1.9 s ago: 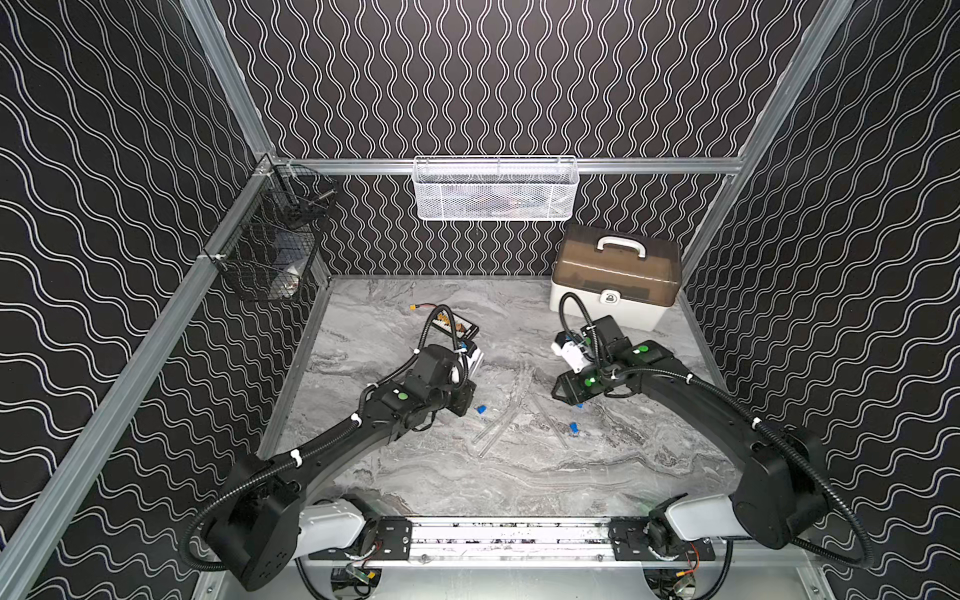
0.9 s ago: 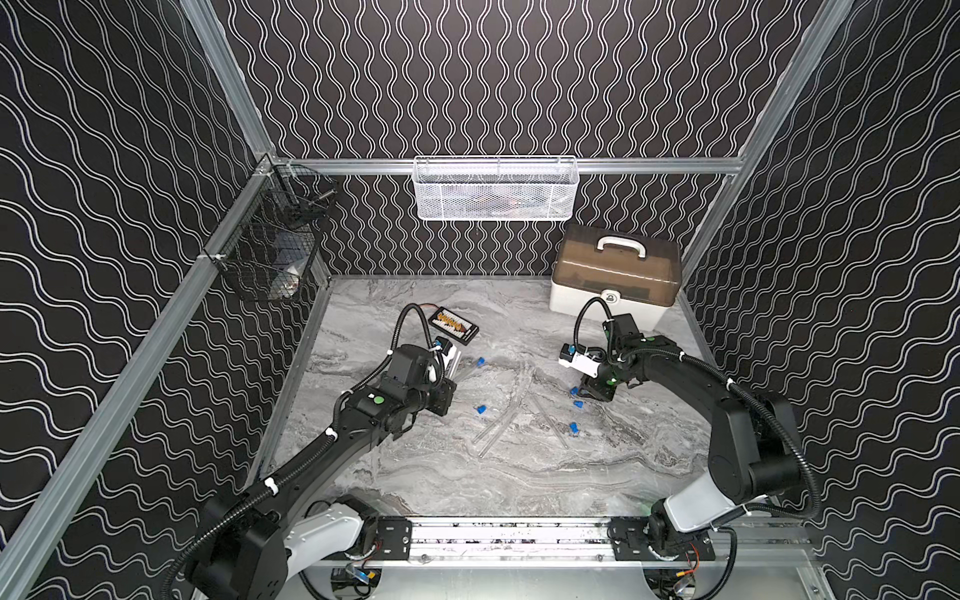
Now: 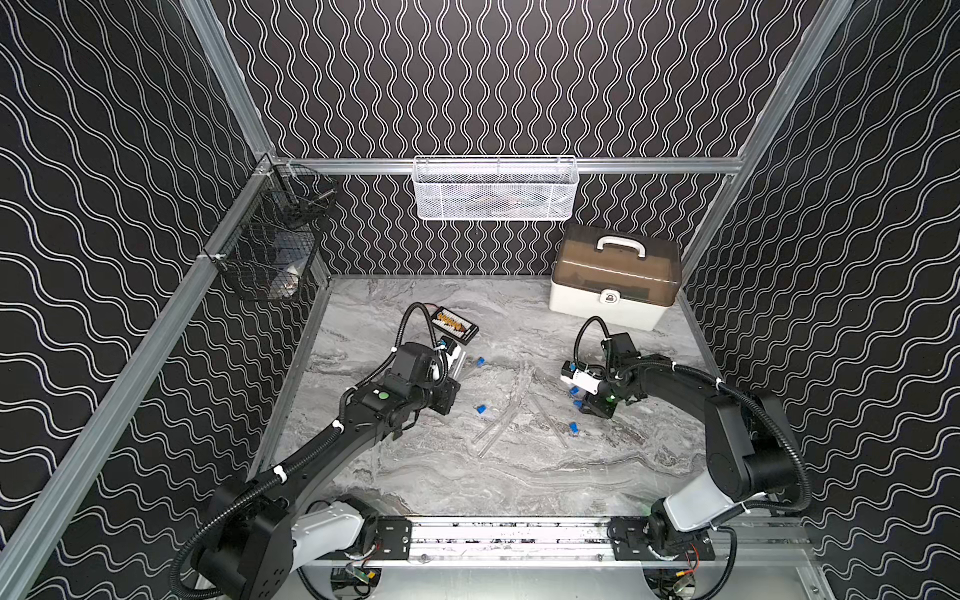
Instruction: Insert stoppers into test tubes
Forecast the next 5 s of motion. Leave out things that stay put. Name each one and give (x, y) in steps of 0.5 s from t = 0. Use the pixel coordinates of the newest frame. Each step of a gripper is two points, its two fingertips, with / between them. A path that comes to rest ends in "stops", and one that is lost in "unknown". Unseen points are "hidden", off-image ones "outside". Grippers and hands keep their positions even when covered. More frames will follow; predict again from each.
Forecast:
blue stopper: (578, 403) (578, 403) (578, 403) (578, 403) (569, 406) (559, 408) (550, 411) (547, 413) (544, 415) stops
robot's left gripper: (454, 384)/(459, 387) (455, 385)/(460, 387) (455, 385)/(460, 387) (455, 385)/(460, 388) (456, 383)/(461, 387) (495, 408)/(497, 414) (503, 415)/(505, 422) stops
robot's right gripper: (582, 411)/(587, 400) (581, 409)/(585, 400) (581, 408)/(583, 402) (579, 406)/(580, 403) (578, 400)/(579, 397) (568, 410)/(569, 407) (554, 412)/(555, 408) (547, 416)/(548, 412) stops

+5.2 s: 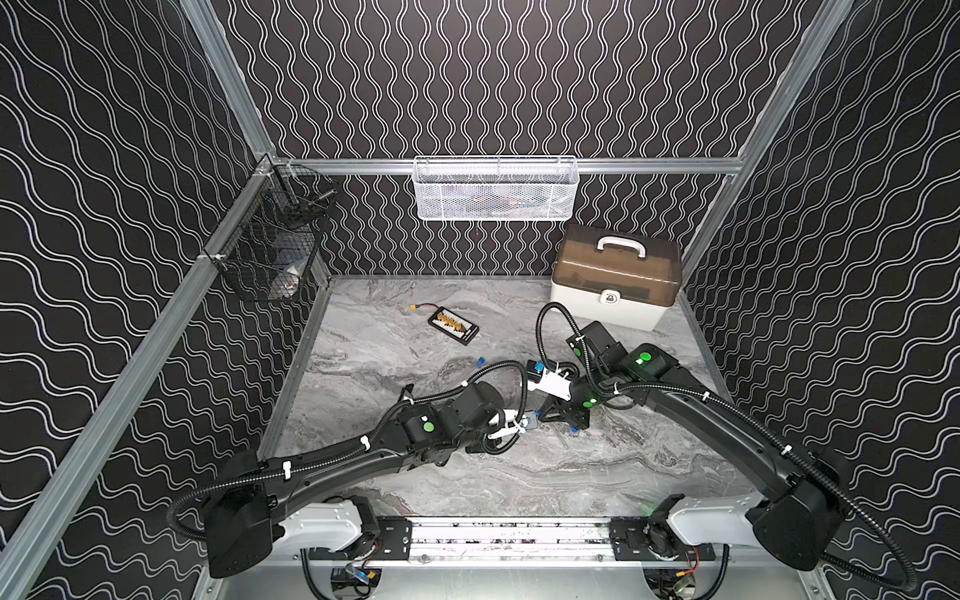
blue stopper: (540, 417) (538, 420) (536, 423) (533, 427) (531, 429) (533, 430) (535, 425) (522, 404) (500, 384) (494, 376) (493, 376)
clear test tube: (502, 424) (504, 424) (502, 427) (500, 430) (498, 432) (500, 433) (501, 430) (491, 416) (475, 402) (471, 396) (470, 395)
robot's left gripper: (500, 414)/(501, 421) (500, 414)/(500, 421) (498, 413)/(497, 421) (495, 413)/(494, 421) (493, 418)/(492, 425) (494, 421)/(493, 428) (502, 424)/(502, 431) (488, 410)/(490, 416) (472, 402)/(475, 407) (469, 392)/(473, 396) (468, 396)/(472, 400)
robot's right gripper: (541, 417)/(541, 413) (539, 420)/(540, 416) (535, 423)/(535, 420) (529, 424)/(529, 421) (526, 427)/(526, 425) (524, 428)/(524, 426) (546, 400)/(550, 385) (553, 401)/(561, 389) (556, 385)/(567, 376) stops

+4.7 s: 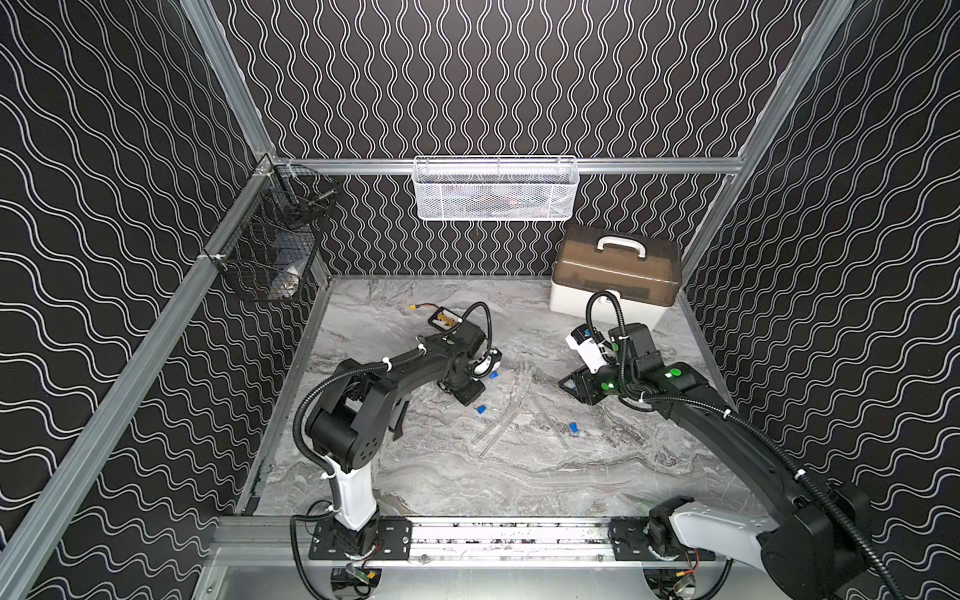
robot's left gripper: (470, 393)/(473, 397) (468, 395)/(471, 399) (464, 389)/(471, 396) (475, 382)/(486, 391) (485, 414)/(495, 424) (486, 421)/(495, 431) (490, 422)/(493, 425) (490, 414)/(493, 418) (511, 405)/(514, 410) (519, 401)/(522, 406) (521, 402)/(523, 407)
robot's right gripper: (560, 384)/(573, 376) (560, 384)/(573, 377) (561, 386)/(573, 378) (563, 390)/(575, 383) (564, 392)/(576, 385) (564, 392)/(577, 385) (564, 392)/(577, 385) (569, 388)/(582, 384) (551, 367)/(569, 372) (537, 386)/(549, 390) (534, 390)/(541, 392)

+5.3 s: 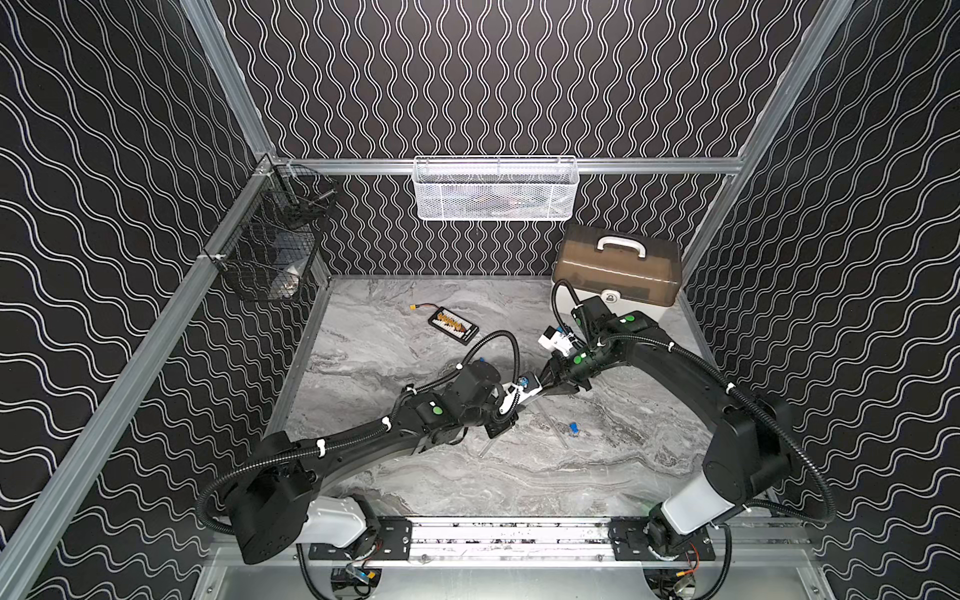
clear test tube: (509, 411) (509, 411) (508, 411) (504, 413) (496, 413) stops
robot's left gripper: (521, 402)/(523, 408) (520, 402)/(523, 409) (520, 400)/(524, 410) (518, 400)/(521, 406) (500, 395)/(503, 399) stops
robot's right gripper: (534, 391)/(538, 393) (533, 393)/(536, 394) (531, 393)/(534, 395) (528, 386)/(538, 392) (567, 371)/(580, 364) (578, 393)/(583, 380) (575, 397)/(577, 385) (572, 398)/(574, 388) stops

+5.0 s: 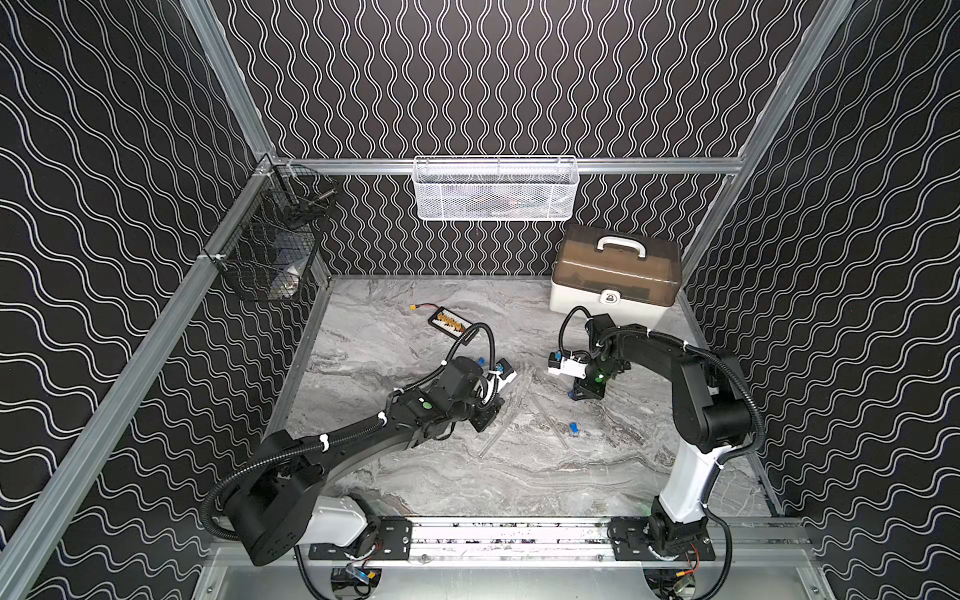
blue stopper: (571, 393) (571, 391) (561, 388) (553, 399) (549, 405) (544, 406) (540, 411) (537, 418) (534, 420) (524, 408) (507, 387)
clear test tube: (489, 409) (488, 407) (486, 405) (498, 413) (503, 415) (504, 415) (504, 418) (504, 423) (502, 424) (494, 416) (480, 401)
robot's right gripper: (574, 399)/(575, 394) (572, 399)/(573, 396) (566, 386)/(567, 383) (556, 403)/(557, 400) (548, 406)/(548, 402) (545, 409)/(546, 405) (544, 414)/(544, 411) (536, 416)/(537, 413) (530, 418)/(531, 415) (528, 409)/(530, 399) (553, 371)/(565, 365)

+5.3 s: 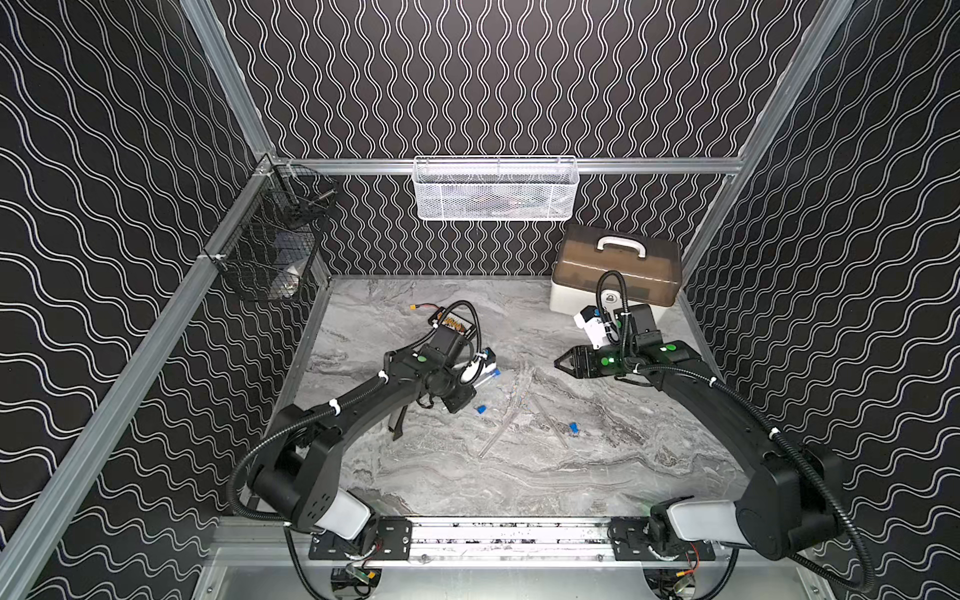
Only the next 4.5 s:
blue stopper: (497, 372) (472, 358) (465, 352) (466, 355) (466, 355) hidden hidden (471, 360) stops
clear test tube: (471, 391) (450, 378) (444, 371) (446, 375) stops
robot's left gripper: (469, 394)/(472, 398) (444, 378)/(447, 381) (444, 371)/(447, 374) (445, 375)/(448, 377) (442, 371)/(449, 377) (458, 355)/(467, 364) (487, 417)/(501, 430) (492, 429)/(505, 441) (492, 435)/(498, 441) (493, 437)/(498, 442)
robot's right gripper: (556, 363)/(571, 362) (556, 364)/(570, 363) (557, 363)/(570, 362) (558, 366)/(571, 364) (559, 367)/(572, 365) (564, 375)/(578, 372) (568, 379)/(584, 377) stops

